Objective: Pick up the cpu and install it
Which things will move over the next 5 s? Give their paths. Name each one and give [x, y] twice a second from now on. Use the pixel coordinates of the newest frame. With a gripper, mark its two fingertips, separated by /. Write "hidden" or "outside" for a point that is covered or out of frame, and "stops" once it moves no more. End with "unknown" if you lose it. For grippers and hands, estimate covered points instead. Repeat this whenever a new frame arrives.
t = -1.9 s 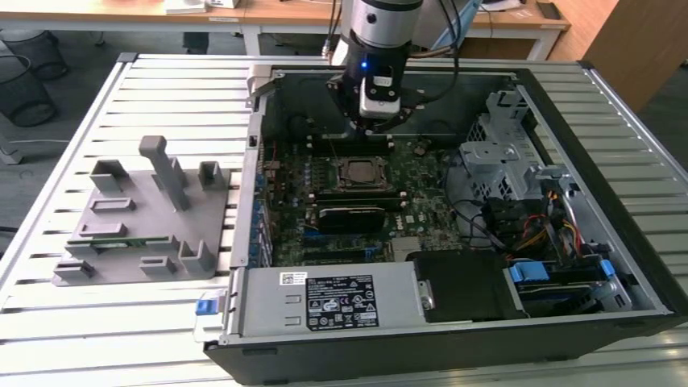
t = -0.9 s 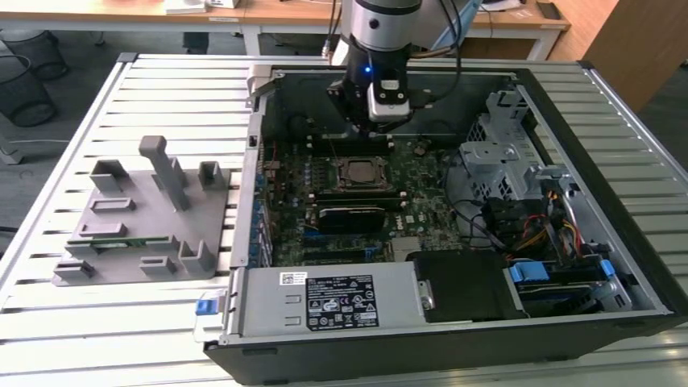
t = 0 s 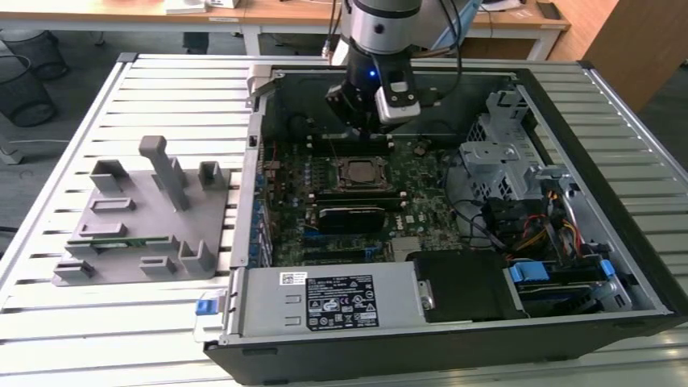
gripper: [363, 150]/[363, 150] [364, 151]/[363, 150] [362, 151]/[362, 151] [356, 151]/[356, 151] [356, 151]/[356, 151] [356, 152]/[355, 152] [355, 153]/[355, 153] [353, 153]/[352, 153] [342, 153]/[342, 153] [333, 153]/[332, 154] [328, 153]/[327, 153]

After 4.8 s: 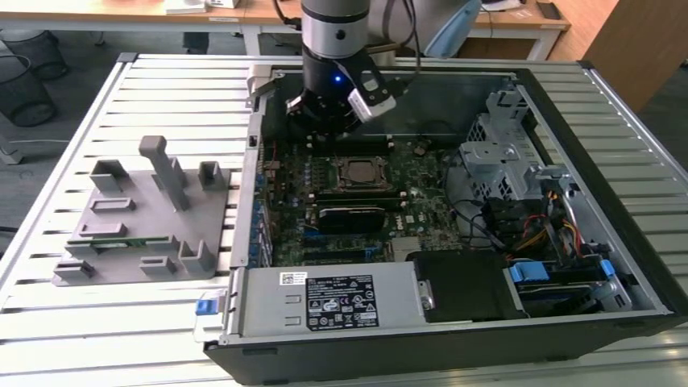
metal CPU socket lever: [333, 151] [333, 151] [333, 151] [333, 151] [333, 151] [333, 151] [333, 151] [336, 150] [342, 148] [352, 149] [356, 149]
gripper: [329, 153]/[329, 154] [326, 151]/[326, 151] [324, 151]/[323, 151] [321, 149]/[321, 149] [320, 145]/[320, 145] [321, 142]/[320, 142] [322, 141]/[321, 141] [329, 141]/[329, 141] [338, 141]/[338, 141] stops

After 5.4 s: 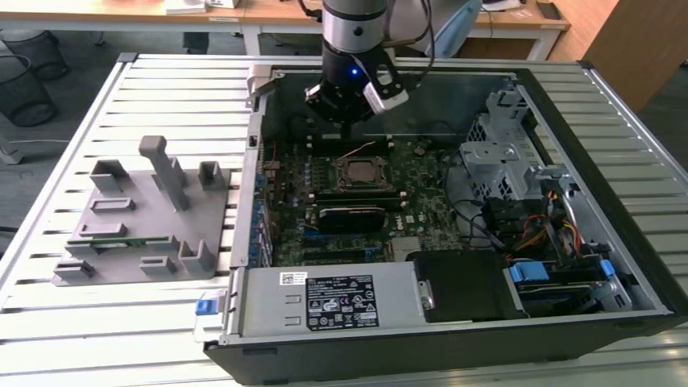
gripper: [344, 140]/[344, 140] [347, 141]/[347, 141] [350, 142]/[349, 142] [351, 144]/[351, 144] [353, 145]/[353, 145] [356, 146]/[355, 146] stops

